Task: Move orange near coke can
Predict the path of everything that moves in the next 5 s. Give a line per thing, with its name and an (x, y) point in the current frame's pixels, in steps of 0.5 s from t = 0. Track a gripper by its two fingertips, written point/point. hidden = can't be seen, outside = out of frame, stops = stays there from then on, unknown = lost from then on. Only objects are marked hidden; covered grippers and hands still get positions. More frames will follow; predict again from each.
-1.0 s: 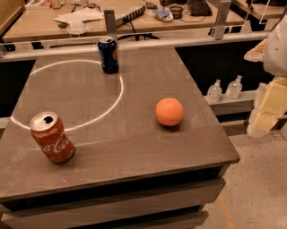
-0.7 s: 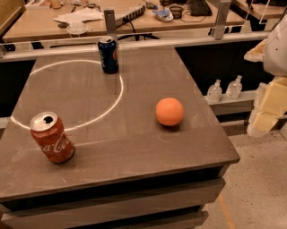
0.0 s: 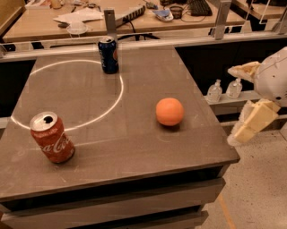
orange: (170, 112) (170, 112) (170, 112) (170, 112) (170, 112) (168, 112) (163, 113) (133, 118) (109, 126) (96, 140) (91, 144)
robot gripper: (229, 71)/(230, 142) (214, 74)/(212, 140) (214, 74)/(212, 141) (200, 81)/(197, 142) (186, 89)/(181, 144) (171, 94)/(167, 137) (159, 98)/(157, 125) (125, 103)/(130, 132) (98, 112)/(109, 141) (84, 126)/(97, 155) (81, 124)/(96, 161)

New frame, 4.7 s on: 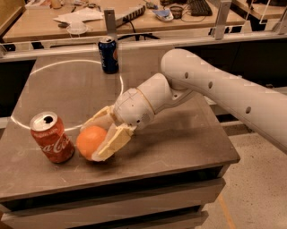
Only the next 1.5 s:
robot gripper: (81, 130)/(95, 158) (81, 121)/(97, 163) (108, 98)/(116, 148) (148, 69)/(144, 124)

